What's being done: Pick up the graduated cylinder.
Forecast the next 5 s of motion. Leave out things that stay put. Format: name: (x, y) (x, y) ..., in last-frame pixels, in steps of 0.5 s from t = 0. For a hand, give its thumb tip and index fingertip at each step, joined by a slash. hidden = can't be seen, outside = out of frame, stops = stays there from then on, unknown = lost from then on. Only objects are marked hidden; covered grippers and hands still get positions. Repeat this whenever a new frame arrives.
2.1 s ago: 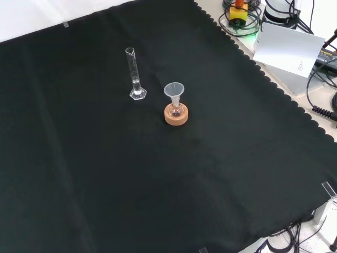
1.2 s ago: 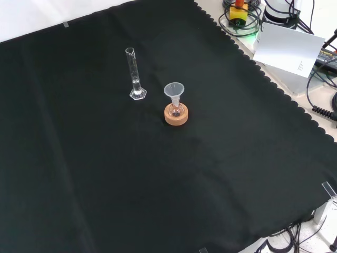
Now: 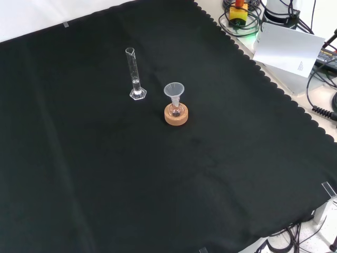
five-fingered robot hand: outside (152, 11)/(120, 3) (153, 27)/(119, 20) (153, 39)/(117, 32) (149, 37)/(114, 29) (150, 50)/(117, 45) (150, 56)/(118, 52) (149, 61)/(117, 59) (146, 67)/(115, 66) (147, 70)/(118, 71) (148, 72)/(121, 73)

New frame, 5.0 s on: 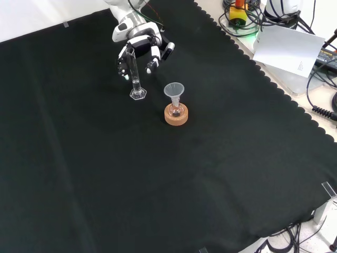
glass graduated cylinder: (134, 74) (134, 74) (134, 74) (134, 74) (134, 74) (135, 74) (135, 75) (136, 75) (136, 72) (136, 67) (138, 61)
five-fingered robot hand: (148, 72)/(121, 73) (147, 72)/(120, 74) (145, 74)/(120, 76) (144, 74)/(120, 77) (143, 74)/(120, 77) (143, 74)/(121, 77) (142, 74)/(126, 75) (143, 75)/(127, 75) (143, 73)/(127, 72) (144, 70)/(128, 69) (148, 64)/(130, 63)

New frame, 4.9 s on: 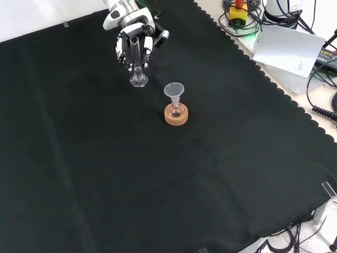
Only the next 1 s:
glass graduated cylinder: (137, 62) (145, 56) (153, 50)
five-fingered robot hand: (146, 65)/(128, 64) (154, 59)/(137, 59) (162, 53)/(144, 53)

